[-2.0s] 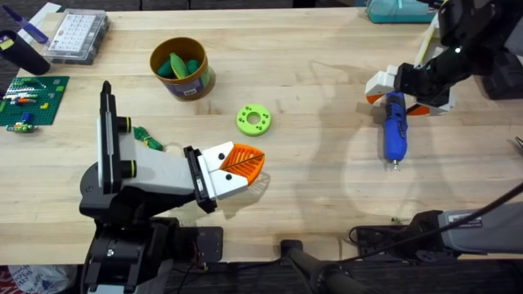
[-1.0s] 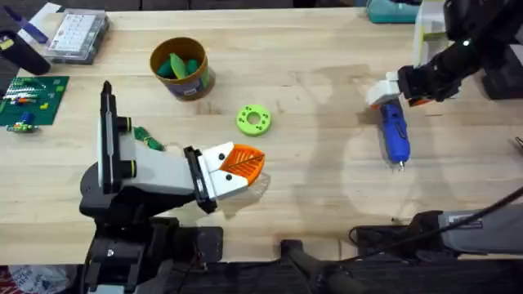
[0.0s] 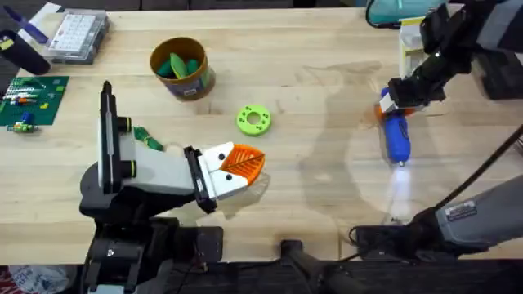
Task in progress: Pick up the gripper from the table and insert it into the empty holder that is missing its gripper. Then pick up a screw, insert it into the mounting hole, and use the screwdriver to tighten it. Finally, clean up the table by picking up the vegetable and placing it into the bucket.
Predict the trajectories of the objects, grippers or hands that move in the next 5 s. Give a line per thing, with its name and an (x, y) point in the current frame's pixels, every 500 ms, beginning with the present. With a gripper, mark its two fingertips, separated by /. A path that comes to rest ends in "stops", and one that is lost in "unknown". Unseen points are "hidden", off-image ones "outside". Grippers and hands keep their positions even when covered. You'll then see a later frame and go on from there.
blue electric screwdriver: (395, 127) (398, 123) (410, 103) (448, 51) (487, 11) hidden hidden hidden (194, 23) (187, 38) (190, 49)
robot's right gripper: (388, 115)/(389, 115) (388, 115)/(388, 115) (403, 89)/(403, 89) (441, 34)/(441, 34) outside outside outside outside outside outside outside

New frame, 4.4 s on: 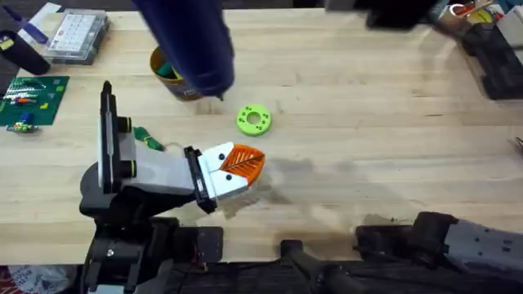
blue electric screwdriver: (186, 36) (189, 47) (192, 57) (193, 65) (192, 67) (191, 70) (189, 73) (186, 77) (186, 78) (187, 80) (189, 82)
robot's right gripper: outside outside (160, 20)/(160, 20) (171, 55)/(171, 55) (167, 57)/(167, 57) (167, 59)/(167, 59) (167, 61)/(167, 61) (165, 66)/(165, 66) (164, 69)/(164, 69) (165, 70)/(165, 70) (169, 76)/(169, 76)

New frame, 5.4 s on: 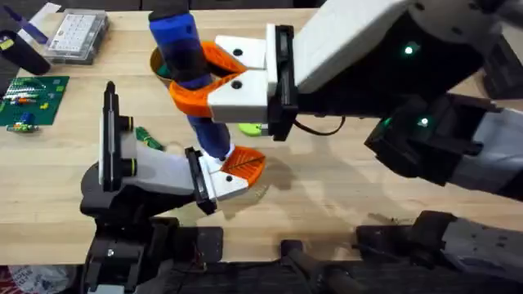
blue electric screwdriver: (190, 83) (182, 54) (228, 31) (283, 38) hidden hidden hidden hidden hidden (310, 51) (310, 51)
robot's left gripper: (265, 160)/(265, 160) (265, 160)/(265, 160) (265, 160)/(265, 160) (265, 160)/(265, 160) (265, 160)/(265, 160) (265, 160)/(265, 160) (265, 160)/(265, 160) (265, 160)/(265, 160) (265, 160)/(265, 160) (265, 160)/(265, 160) (260, 150)/(269, 170)
robot's right gripper: (169, 78)/(169, 78) (145, 16)/(145, 16) outside (265, 21)/(265, 21) (290, 57)/(290, 57) (296, 59)/(296, 58) (297, 65)/(296, 31) (297, 68)/(297, 33) (297, 70)/(303, 36) (289, 77)/(317, 47) (317, 52)/(366, 30)

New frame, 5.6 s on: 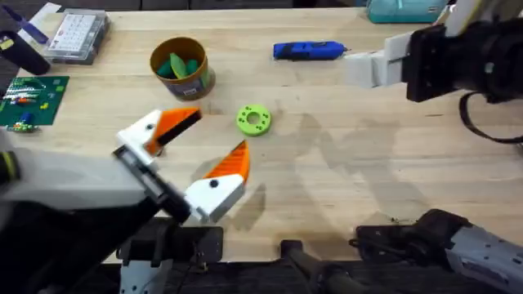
dark green toy asparagus: (147, 140) hidden (147, 140) (147, 140) (147, 140) (146, 135) (139, 110) (132, 84) (163, 55) (181, 58) (185, 60)
robot's left gripper: (204, 116)/(247, 144) (157, 140)/(207, 140) (90, 148)/(146, 118) (106, 146)/(147, 110) (133, 158)/(159, 126) (146, 159)/(167, 132) (162, 136)/(162, 136) (138, 86)/(138, 86) (165, 44)/(165, 44) (180, 66)/(200, 47) (145, 46)/(181, 21)
robot's right gripper: (349, 63)/(405, 49) (348, 84)/(400, 70) (379, 62)/(441, 49) (364, 70)/(423, 57) stops

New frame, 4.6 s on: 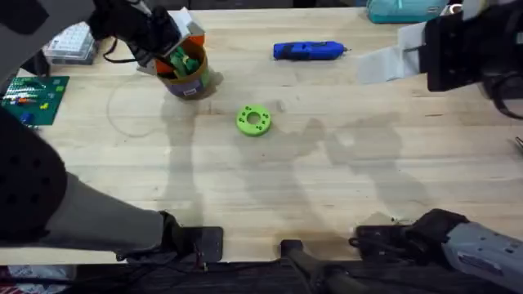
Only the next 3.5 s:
light green toy corn: (178, 66) (178, 66) (178, 66) (178, 66) (178, 66) (178, 66) (175, 65) (167, 61)
robot's left gripper: (176, 65)/(199, 45) (134, 47)/(176, 23) (87, 65)/(154, 50) (84, 68)/(153, 56) stops

